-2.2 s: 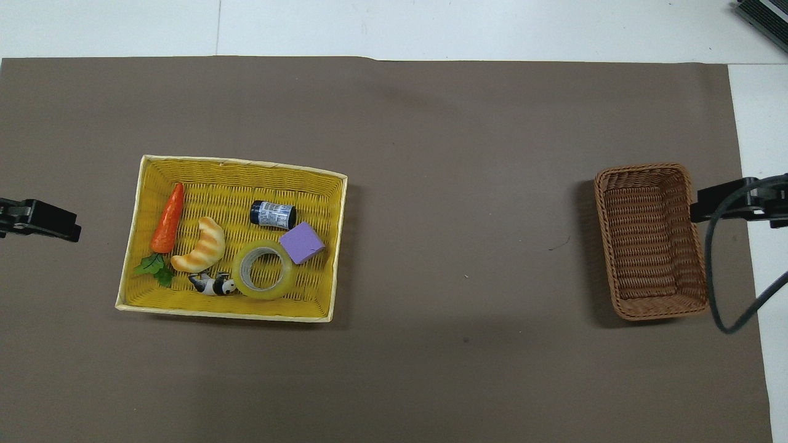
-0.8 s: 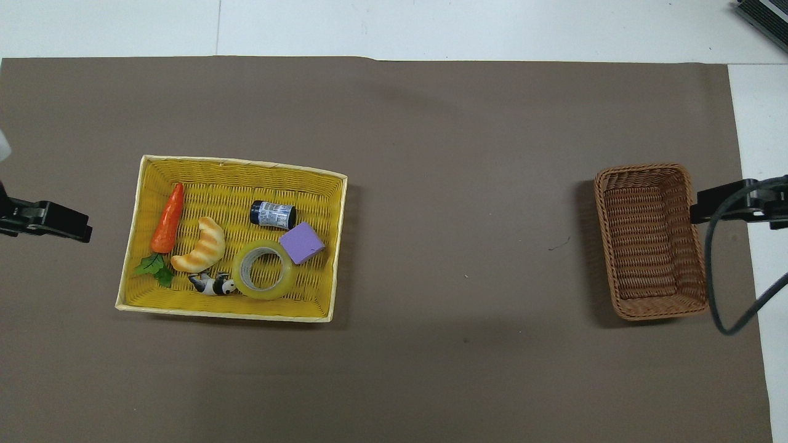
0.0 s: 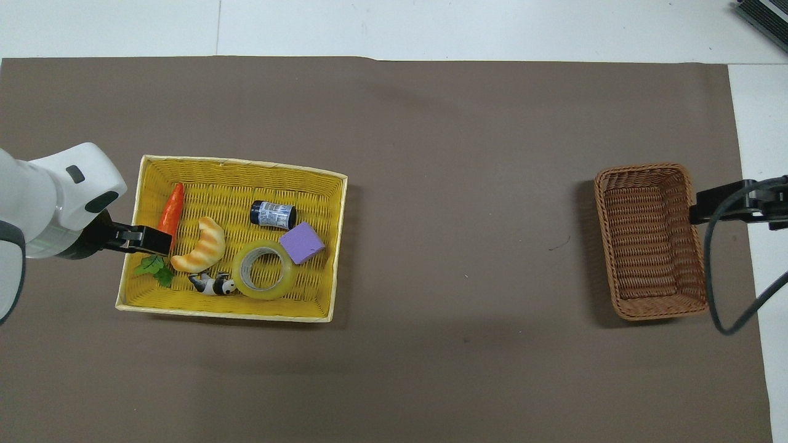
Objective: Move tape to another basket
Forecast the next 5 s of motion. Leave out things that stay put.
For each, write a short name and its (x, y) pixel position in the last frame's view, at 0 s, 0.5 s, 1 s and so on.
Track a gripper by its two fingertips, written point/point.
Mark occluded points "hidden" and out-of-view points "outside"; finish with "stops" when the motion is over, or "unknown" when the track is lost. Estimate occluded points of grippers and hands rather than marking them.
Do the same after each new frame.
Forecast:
yellow tape roll: (264, 269) (264, 269) (264, 269) (265, 270) (276, 274) (277, 274) (276, 275) (269, 272) (242, 241) (297, 250) (401, 267)
robot's left gripper: (162, 248)/(102, 242) (182, 258)/(125, 253) (239, 269)/(190, 271) (267, 269)/(227, 277) (264, 281)/(252, 284) (280, 280)/(244, 291) (273, 282)/(246, 291) (255, 282)/(245, 285) (224, 247)/(212, 252) (271, 256)/(259, 260) (389, 274)/(376, 279)
robot's right gripper: (770, 221)/(696, 215) (770, 221)/(696, 215) (770, 221)/(696, 216) (770, 221)/(696, 216) (771, 225)/(696, 219) (770, 226)/(696, 221) (767, 237)/(693, 233) (768, 239)/(693, 234) (757, 235)/(684, 231) (644, 197)/(590, 190) (562, 213)/(516, 203)

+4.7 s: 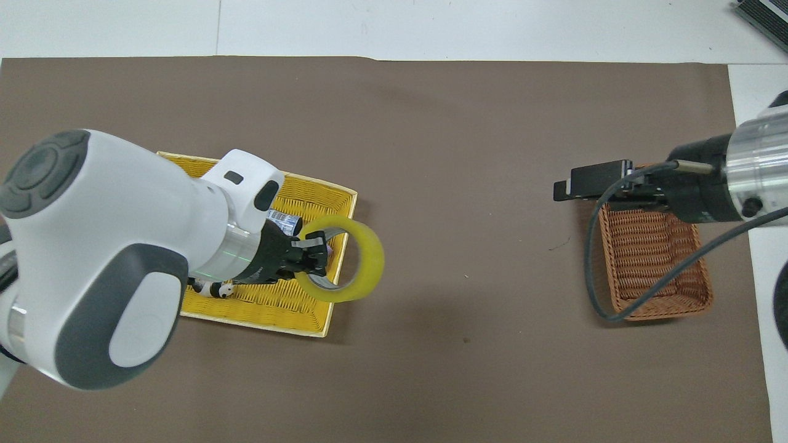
yellow tape roll: (339, 260) (440, 271) (472, 257) (492, 247) (505, 239) (529, 225) (590, 214) (640, 209) (651, 216) (648, 225) (645, 228)
robot's left gripper: (322, 268)/(309, 272) (421, 278)/(408, 283) (461, 266)/(449, 272) (477, 254)/(465, 261) (492, 249)/(457, 270) (490, 227)/(449, 276) (484, 219)/(450, 275) (413, 248)/(370, 285) (313, 220)/(264, 240) (254, 211)/(200, 222) (242, 203)/(184, 211)
robot's right gripper: (609, 202)/(557, 192) (545, 223)/(502, 215) (532, 254)/(494, 251) (523, 256)/(498, 255) (515, 250)/(507, 249) (523, 239)/(521, 239) (574, 226)/(573, 225) (640, 220)/(639, 219) (655, 229)/(654, 229) (652, 233)/(651, 233) (653, 235)/(644, 232)

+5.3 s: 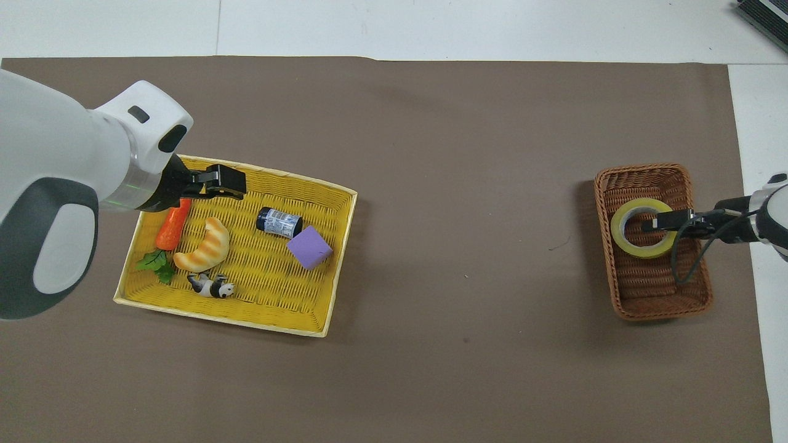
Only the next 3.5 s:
robot's left gripper: (237, 191)/(179, 199) (180, 192)/(119, 194) (94, 217)/(28, 216) (85, 222)/(16, 221) (78, 229)/(6, 225) (81, 230)/(9, 227) (80, 231)/(8, 227) (72, 230)/outside
robot's right gripper: (668, 232)/(644, 226) (706, 195)/(667, 198) (700, 188)/(646, 184) (733, 216)/(669, 206) outside/(722, 212) (787, 246)/(713, 233) stops

